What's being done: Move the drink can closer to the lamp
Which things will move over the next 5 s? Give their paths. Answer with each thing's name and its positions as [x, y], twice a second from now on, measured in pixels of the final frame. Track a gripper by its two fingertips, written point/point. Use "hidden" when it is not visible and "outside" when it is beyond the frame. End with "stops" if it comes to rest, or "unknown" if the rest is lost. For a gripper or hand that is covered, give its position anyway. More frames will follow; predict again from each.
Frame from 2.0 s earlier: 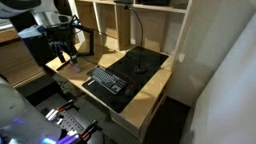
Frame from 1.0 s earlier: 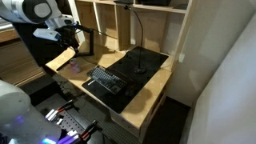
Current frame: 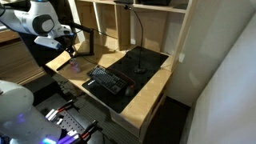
pink drink can: [75, 66] [75, 66] [75, 66] [75, 66] [75, 66] [75, 66] [75, 66] [75, 66] [75, 66] [76, 64] [80, 54]
gripper: [72, 56]/[61, 53] [70, 55]/[62, 49] [67, 56]/[61, 49] [64, 56]/[60, 48] [63, 49]/[60, 40] [63, 52]/[61, 44] [72, 61]/[72, 54] [74, 63]/[75, 56] [73, 65]/[74, 60] [74, 65]/[74, 60] [78, 53]/[78, 48]

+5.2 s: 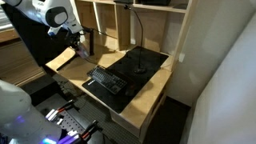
pink drink can: [82, 50] [93, 50] [106, 50] [126, 57] [144, 63] [153, 65] [158, 67] [160, 68] [162, 69] [163, 70] [163, 71]
gripper: [78, 50]/[80, 44] [89, 49]/[92, 43] [104, 50]/[109, 44] [123, 57]/[130, 52] [138, 60]/[145, 55] [154, 62]/[162, 59] [154, 65]/[163, 63] [158, 64]/[166, 63] [159, 67]/[167, 67] [159, 67]/[169, 67] [160, 60]/[171, 59]

